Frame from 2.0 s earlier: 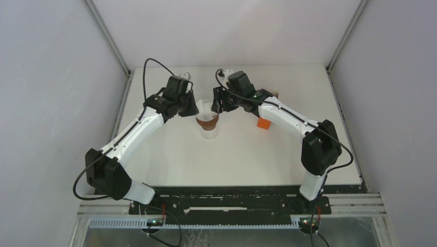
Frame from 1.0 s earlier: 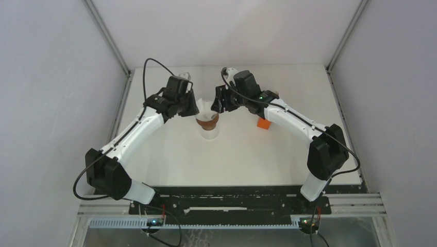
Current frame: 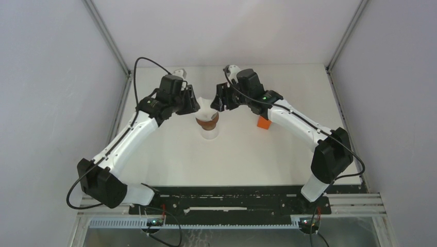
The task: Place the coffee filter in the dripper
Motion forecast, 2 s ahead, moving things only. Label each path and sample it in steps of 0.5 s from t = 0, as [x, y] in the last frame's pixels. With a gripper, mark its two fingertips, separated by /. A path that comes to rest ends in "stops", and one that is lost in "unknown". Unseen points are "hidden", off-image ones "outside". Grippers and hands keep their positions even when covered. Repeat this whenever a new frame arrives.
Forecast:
robot's left gripper: [191, 108]/[199, 106] [181, 101]/[194, 98] [145, 112]/[164, 105] [121, 132]/[141, 124] [121, 134]/[141, 125]
robot's right gripper: [212, 105]/[221, 102] [215, 104]/[226, 100] [252, 100]/[268, 97] [279, 113]/[299, 113] [282, 115]/[302, 116]

